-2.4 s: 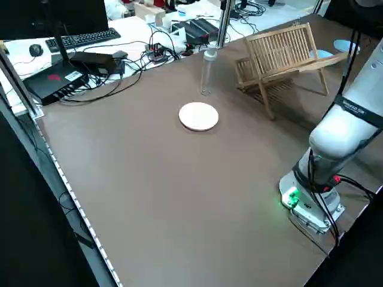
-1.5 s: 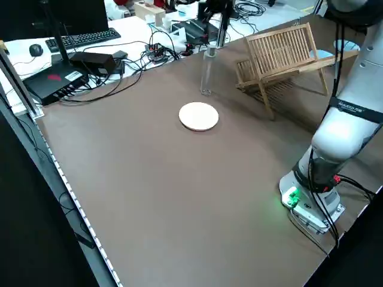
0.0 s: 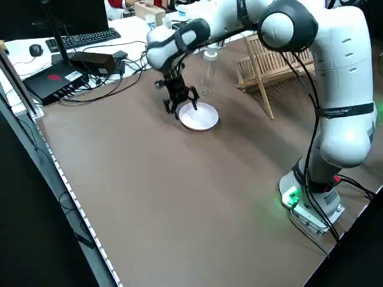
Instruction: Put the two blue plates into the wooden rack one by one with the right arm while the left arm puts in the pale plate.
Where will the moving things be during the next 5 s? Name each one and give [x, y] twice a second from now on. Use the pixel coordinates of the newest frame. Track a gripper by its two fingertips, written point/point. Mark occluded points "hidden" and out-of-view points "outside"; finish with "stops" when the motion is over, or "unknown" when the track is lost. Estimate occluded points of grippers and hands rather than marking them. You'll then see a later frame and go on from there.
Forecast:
pale round plate: [199, 117] [199, 117] [201, 117] [204, 118] [231, 100] [270, 71] [292, 59] [299, 60] [292, 64] [284, 69] [284, 69]
blue plate: hidden hidden hidden [350, 32] [350, 34] [349, 37] [341, 43] [329, 50] [325, 53] [322, 56] [322, 56]
left gripper: [178, 120]/[196, 109] [179, 129]/[197, 120] [186, 129]/[192, 125] [187, 125]/[190, 123] [212, 105]/[215, 103] [249, 78]/[252, 76] [270, 66]/[273, 64] [278, 67]/[281, 65] [263, 64]/[269, 58] [246, 59]/[255, 49] [217, 35]/[233, 29]
right gripper: [328, 50]/[344, 46] [329, 57]/[338, 54] [331, 56]/[336, 54] [339, 37]/[342, 36] [344, 31]/[347, 29] [348, 33]/[351, 32] [346, 38]/[349, 36] [337, 44]/[340, 42] [335, 38]/[345, 36] [335, 31]/[350, 28] [346, 27]/[362, 25]

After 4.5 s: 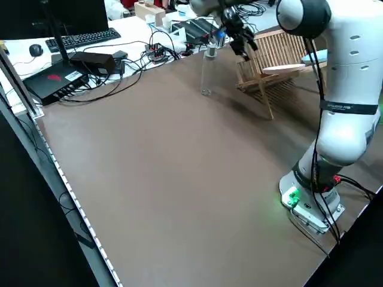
blue plate: hidden [347, 47] [347, 47] [347, 47] [347, 47] [349, 47] [350, 47] [356, 37] [361, 28] [360, 25] [348, 34]
left gripper: [248, 60]/[257, 50] [219, 37]/[234, 30] [214, 24]/[231, 20] [216, 14]/[234, 11] stops
right gripper: [334, 32]/[349, 29] [345, 28]/[361, 25] [350, 33]/[365, 30] [353, 40]/[366, 37] [354, 43]/[365, 40] [356, 44]/[362, 42] [358, 44]/[361, 42] [361, 35]/[364, 33] [364, 26]/[367, 25] [364, 22]/[367, 21] [356, 29]/[359, 27]

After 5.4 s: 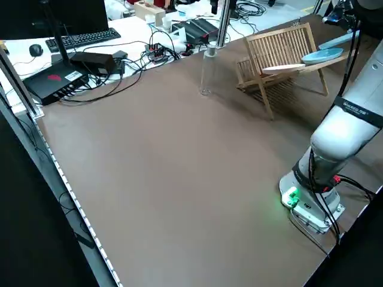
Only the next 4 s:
blue plate: [339, 41] [333, 44] [328, 48] [325, 50] [323, 52] stops
right gripper: [350, 33]/[353, 32] [344, 37]/[348, 36] [339, 41]/[342, 40] [336, 39]/[344, 37] [333, 35]/[347, 33] [332, 33]/[349, 30] outside outside outside

